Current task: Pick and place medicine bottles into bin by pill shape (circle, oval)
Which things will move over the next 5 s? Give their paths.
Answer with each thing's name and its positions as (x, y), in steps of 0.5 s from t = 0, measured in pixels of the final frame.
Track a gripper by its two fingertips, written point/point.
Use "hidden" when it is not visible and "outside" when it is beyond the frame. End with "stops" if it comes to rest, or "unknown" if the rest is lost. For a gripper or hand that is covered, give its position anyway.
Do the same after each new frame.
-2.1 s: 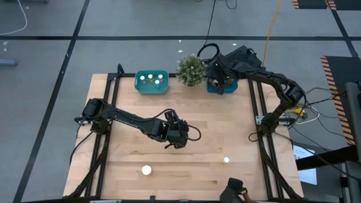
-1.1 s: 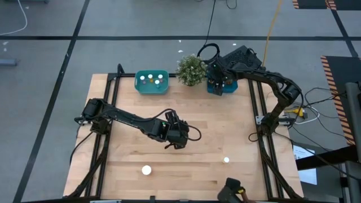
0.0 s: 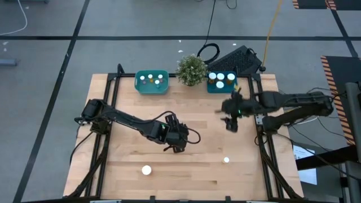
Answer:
small white-capped medicine bottle: (226, 161) (226, 161) (226, 161) (226, 161) (226, 161) (226, 161) (226, 161) (226, 161) (224, 159) (216, 154) (205, 141)
robot's left gripper: (182, 125)/(184, 136) (187, 136)/(189, 147) (189, 150)/(191, 162) (188, 149)/(191, 161) (188, 148)/(191, 160) (189, 144)/(193, 155) (190, 142)/(193, 154) (190, 142)/(193, 154) (192, 139)/(194, 151) (193, 137)/(195, 148) (189, 135)/(190, 146)
robot's right gripper: (221, 118)/(223, 108) (231, 144)/(232, 134) (237, 157)/(237, 147) (235, 162)/(235, 153) (233, 163)/(231, 156) (232, 163)/(230, 156) (228, 165)/(226, 158) (225, 166)/(223, 158) (223, 163)/(222, 159) (217, 161)/(216, 157) (201, 142)/(201, 138)

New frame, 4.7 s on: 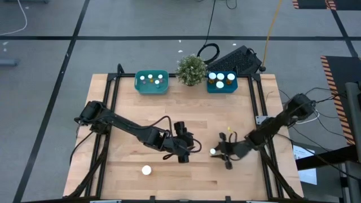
small white-capped medicine bottle: (213, 152) (201, 136) (198, 132) (198, 131) (198, 131) (198, 131) (197, 131) hidden hidden hidden hidden
robot's left gripper: (193, 135)/(195, 146) (189, 136)/(190, 147) (195, 124)/(197, 140) (197, 123)/(199, 135) (197, 125)/(198, 134) (198, 126)/(198, 131) (197, 127)/(198, 132) (183, 116)/(184, 121) (156, 84)/(158, 88) (149, 80)/(152, 83) (147, 80)/(151, 83)
robot's right gripper: (211, 157)/(211, 153) (198, 137)/(198, 133) (196, 131)/(197, 127) (196, 130)/(196, 127) (195, 130)/(196, 127) (195, 131)/(196, 127) (196, 131)/(196, 125) (203, 134)/(204, 122) (205, 137)/(205, 125) stops

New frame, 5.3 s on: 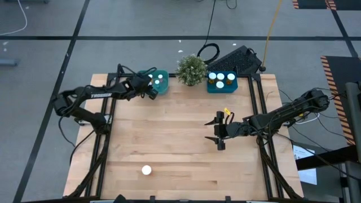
large white-capped medicine bottle: (147, 170) (147, 170) (147, 170) (147, 170) (147, 170) (147, 170) (147, 170) (147, 170) (147, 170) (148, 168) (156, 161)
robot's left gripper: (149, 83)/(152, 85) (147, 81)/(150, 83) (148, 83)/(151, 85) (146, 82)/(152, 85) (145, 80)/(152, 86) (148, 114)/(153, 123) (137, 146)/(137, 156) (138, 163)/(137, 171) (145, 164)/(144, 177) (151, 165)/(150, 177) (154, 163)/(154, 169)
robot's right gripper: (205, 136)/(205, 125) (205, 136)/(205, 125) (205, 136)/(205, 125) (205, 136)/(205, 125) (205, 137)/(205, 125) (205, 138)/(205, 127) (206, 144)/(206, 133) (206, 144)/(206, 133) (205, 144)/(205, 133) (205, 142)/(204, 131) (202, 136)/(203, 125)

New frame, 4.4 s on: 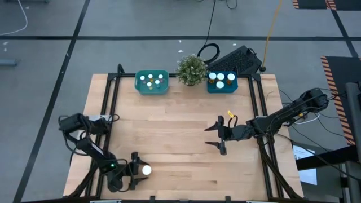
large white-capped medicine bottle: (147, 170) (154, 162) (162, 155) (169, 148) (171, 142) (172, 140) (174, 140) (185, 131) (206, 102) (226, 81) (229, 79)
robot's left gripper: (149, 165)/(148, 178) (153, 165)/(153, 172) (165, 154)/(165, 161) (173, 144)/(173, 152) (176, 140)/(176, 147) (176, 139)/(177, 146) (176, 139)/(177, 146) (172, 134)/(175, 147) (174, 136)/(176, 147) (175, 138)/(177, 148) (176, 140)/(177, 151)
robot's right gripper: (205, 142)/(205, 131) (203, 139)/(204, 127) (187, 145)/(188, 134) (173, 152)/(174, 138) (172, 149)/(172, 136) (171, 146)/(171, 135) (172, 145)/(172, 137) (184, 138)/(184, 130) (203, 106)/(206, 98) (223, 83)/(227, 77) (226, 81)/(231, 77)

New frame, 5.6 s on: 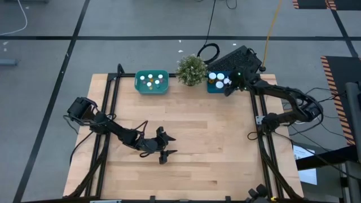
robot's left gripper: (176, 140)/(177, 151) (176, 141)/(177, 151) (176, 141)/(177, 151) (176, 141)/(177, 151) (170, 125)/(171, 134) (160, 111)/(161, 116) (160, 113)/(161, 116) (162, 118)/(162, 118) (163, 119)/(163, 119) (162, 121)/(162, 121) (152, 122)/(152, 122)
robot's right gripper: (224, 84)/(229, 80) (223, 85)/(229, 81) (225, 85)/(231, 80) (225, 85)/(232, 80) (223, 94)/(228, 87) (224, 108)/(224, 105) (220, 120)/(220, 120) (221, 124)/(221, 124) (221, 126)/(221, 126) (224, 121)/(224, 121) (225, 122)/(225, 122)

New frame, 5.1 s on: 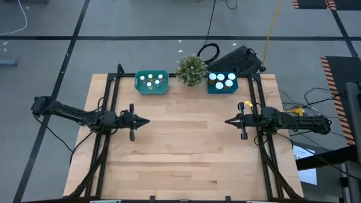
robot's left gripper: (150, 122)/(150, 122) (147, 121)/(147, 121) (146, 120)/(146, 121) (142, 120)/(142, 120) (141, 121)/(141, 121) (142, 116)/(142, 117) stops

